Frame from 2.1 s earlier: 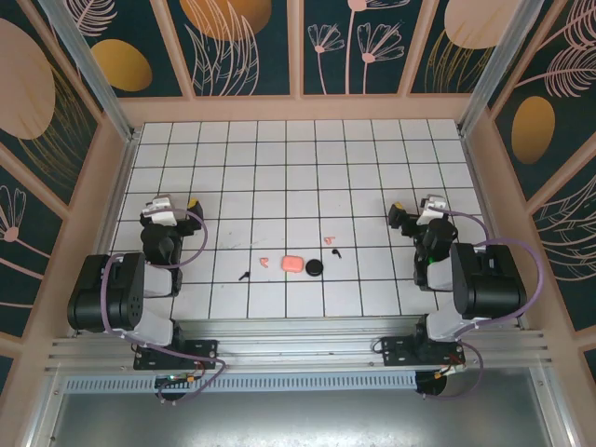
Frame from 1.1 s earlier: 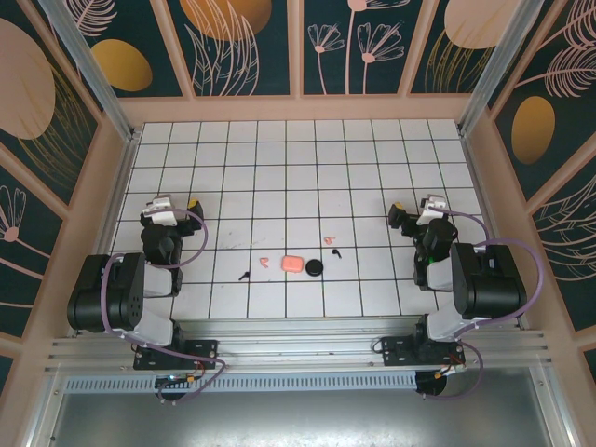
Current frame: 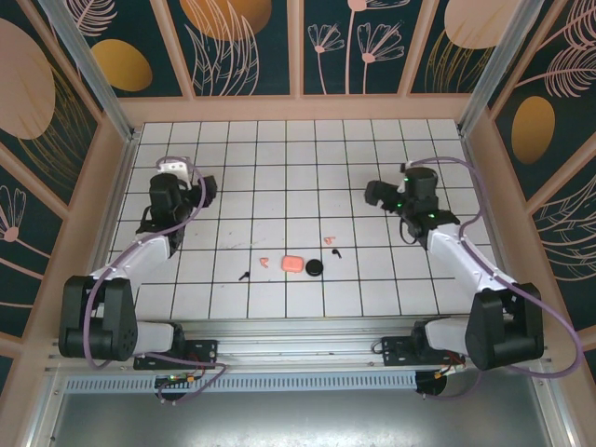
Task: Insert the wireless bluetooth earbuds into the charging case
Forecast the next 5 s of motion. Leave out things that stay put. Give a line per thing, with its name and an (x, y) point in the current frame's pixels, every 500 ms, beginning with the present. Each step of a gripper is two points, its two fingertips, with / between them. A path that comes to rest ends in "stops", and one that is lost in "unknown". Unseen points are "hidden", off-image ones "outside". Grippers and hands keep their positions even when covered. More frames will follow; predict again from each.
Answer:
round black charging case: (315, 267) (315, 267) (315, 267) (315, 267) (318, 268) (315, 256) hidden (282, 194) (281, 194) (282, 192) (289, 194)
robot's left gripper: (189, 180)/(208, 178) (206, 216)/(224, 214) (205, 219)/(222, 218) (205, 218)/(222, 217) (204, 218)/(221, 216) (215, 211)/(228, 211) (260, 200)/(270, 210) (271, 195)/(281, 208) (276, 193)/(284, 201) (280, 194)/(283, 198) (286, 201)/(288, 204)
robot's right gripper: (373, 188)/(403, 196) (315, 241)/(341, 247) (307, 261)/(330, 263) (307, 266)/(329, 267) (309, 269)/(329, 270) (309, 259)/(325, 261) (285, 191)/(296, 196) (281, 189)/(289, 194) (277, 191)/(284, 195) (278, 189)/(287, 194) (304, 186)/(319, 178)

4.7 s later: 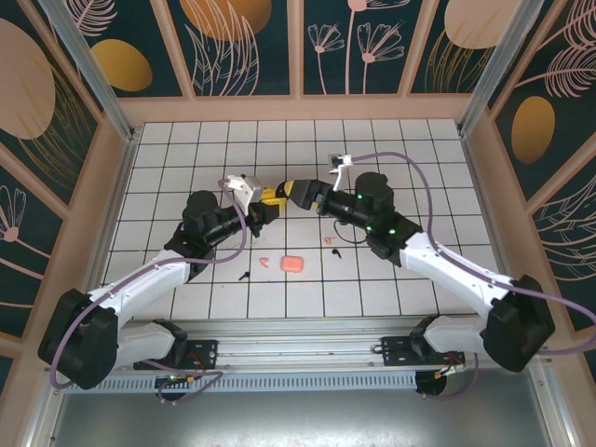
round black charging case: (283, 190) (294, 198) (300, 196) (302, 196) (303, 198) (306, 205) (296, 216) (290, 219) (290, 221) (292, 217) (293, 217)
robot's left gripper: (281, 195)/(284, 199) (291, 203)/(292, 207) (299, 202)/(299, 205) (299, 199)/(299, 203) (299, 195)/(300, 207) (289, 191)/(295, 212) (287, 207)/(291, 229) (289, 217)/(290, 228) (290, 222)/(290, 227) stops
robot's right gripper: (288, 185)/(301, 188) (314, 193)/(326, 177) (313, 204)/(315, 184) (309, 200)/(308, 188) (309, 198)/(308, 192) (315, 205)/(315, 199) (300, 218)/(300, 212) (294, 222)/(294, 215) (293, 225)/(293, 209) (299, 214)/(301, 198) (302, 207)/(304, 190)

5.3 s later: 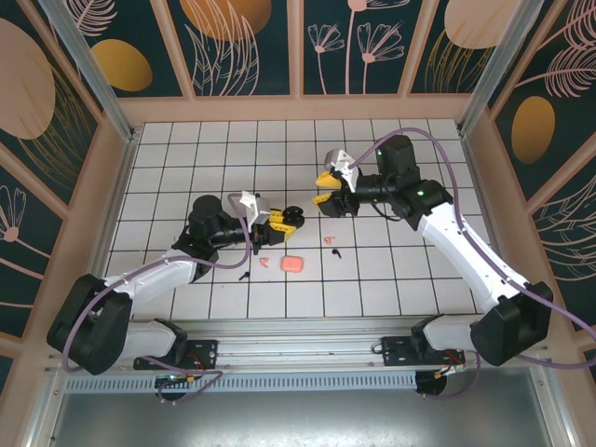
round black charging case: (293, 217) (283, 220) (276, 218) (276, 218) (277, 217) (277, 217) (277, 218) (280, 217) (288, 215) (295, 213) (298, 211)
robot's left gripper: (293, 222)/(294, 227) (285, 226)/(287, 229) (276, 223)/(278, 226) (277, 224)/(279, 228) (278, 222)/(280, 225) (279, 222)/(281, 226) (279, 223)/(281, 226) (278, 224)/(280, 227) (283, 222)/(285, 225) (296, 218)/(297, 221) (299, 215)/(301, 219)
robot's right gripper: (312, 201)/(317, 184) (329, 213)/(339, 208) (333, 245)/(343, 242) (332, 253)/(343, 249) (331, 251)/(340, 247) (332, 251)/(340, 248) (333, 251)/(340, 248) (338, 254)/(345, 252) (333, 238)/(340, 238) (331, 218)/(338, 219) (327, 211)/(335, 213)

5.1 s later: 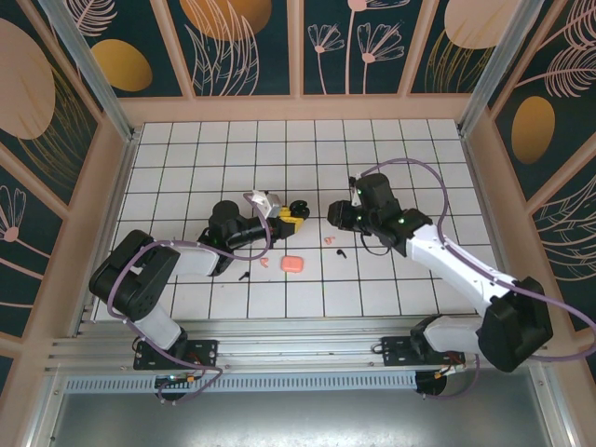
round black charging case: (299, 210) (294, 217) (290, 220) (290, 218) (289, 219) (289, 219) (289, 219) (289, 219) (292, 215) (299, 205) (301, 202)
robot's left gripper: (299, 215)/(301, 219) (295, 221)/(297, 225) (290, 225)/(292, 228) (290, 223)/(292, 226) (290, 224)/(292, 227) (289, 225)/(291, 228) (289, 224)/(291, 228) (288, 225)/(290, 228) (291, 222)/(293, 225) (299, 210)/(301, 213) (303, 207)/(305, 210)
robot's right gripper: (331, 213)/(339, 214) (341, 248)/(351, 245) (338, 250)/(347, 246) (338, 252)/(348, 248) (341, 254)/(347, 251) (338, 250)/(346, 247) (339, 252)/(347, 249) (342, 253)/(347, 251) (330, 216)/(335, 215) (313, 192)/(317, 190) (305, 193)/(309, 191)

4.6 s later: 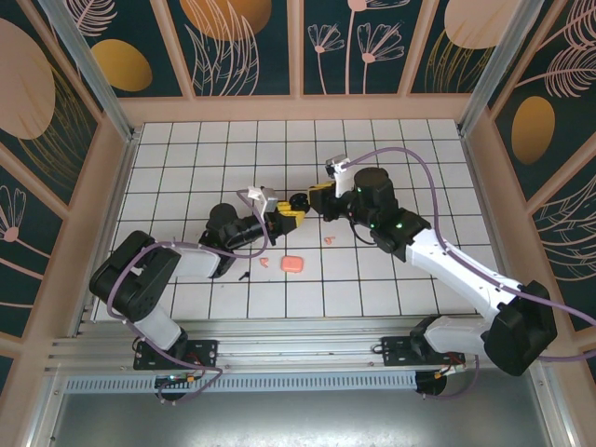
robot's right gripper: (310, 191)/(314, 189) (305, 194)/(309, 191) (304, 195)/(308, 192) (305, 204)/(310, 200) (304, 207)/(314, 200) (303, 206)/(317, 195) (314, 196)/(328, 188) (308, 204)/(322, 197) stops

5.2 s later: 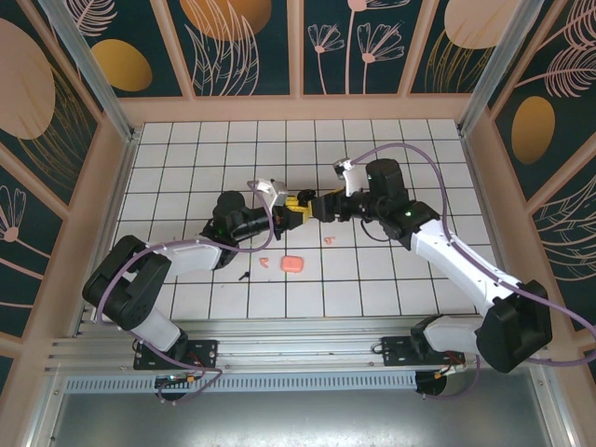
robot's right gripper: (310, 204)/(325, 198) (314, 200)/(330, 195) (311, 198)/(329, 194) (313, 198)/(330, 195) (319, 196)/(336, 194) (319, 195)/(336, 192) (308, 192)/(328, 189) stops

